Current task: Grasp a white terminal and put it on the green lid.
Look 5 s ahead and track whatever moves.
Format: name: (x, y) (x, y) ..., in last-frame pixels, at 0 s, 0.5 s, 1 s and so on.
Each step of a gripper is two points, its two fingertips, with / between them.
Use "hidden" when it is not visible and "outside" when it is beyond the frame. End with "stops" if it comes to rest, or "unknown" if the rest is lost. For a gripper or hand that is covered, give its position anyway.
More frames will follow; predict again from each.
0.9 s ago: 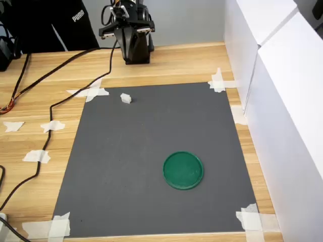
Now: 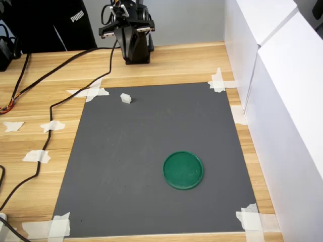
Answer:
gripper: (128, 60)/(128, 60) (125, 54)/(125, 54) (114, 48)/(114, 48) (117, 61)/(117, 61) (117, 66)/(117, 66) (122, 65)/(122, 65) (134, 58)/(127, 62) (140, 60)/(116, 70) (135, 69)/(112, 80) (129, 76)/(109, 90) (132, 84)/(116, 100)

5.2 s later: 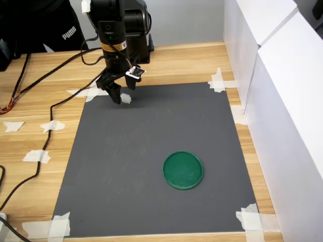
white terminal: (126, 98) (126, 96) (126, 94) (126, 91) (141, 99) (161, 129) (175, 157) (178, 161) (176, 163) stops
gripper: (132, 88)/(116, 103) (133, 92)/(118, 108) (130, 96)/(122, 104) (127, 91)/(124, 93) (136, 91)/(132, 93) (168, 136)/(164, 138) (175, 157)/(172, 160) (182, 156)/(174, 166) (188, 137)/(168, 155) (133, 84)/(133, 84) (135, 60)/(135, 60)

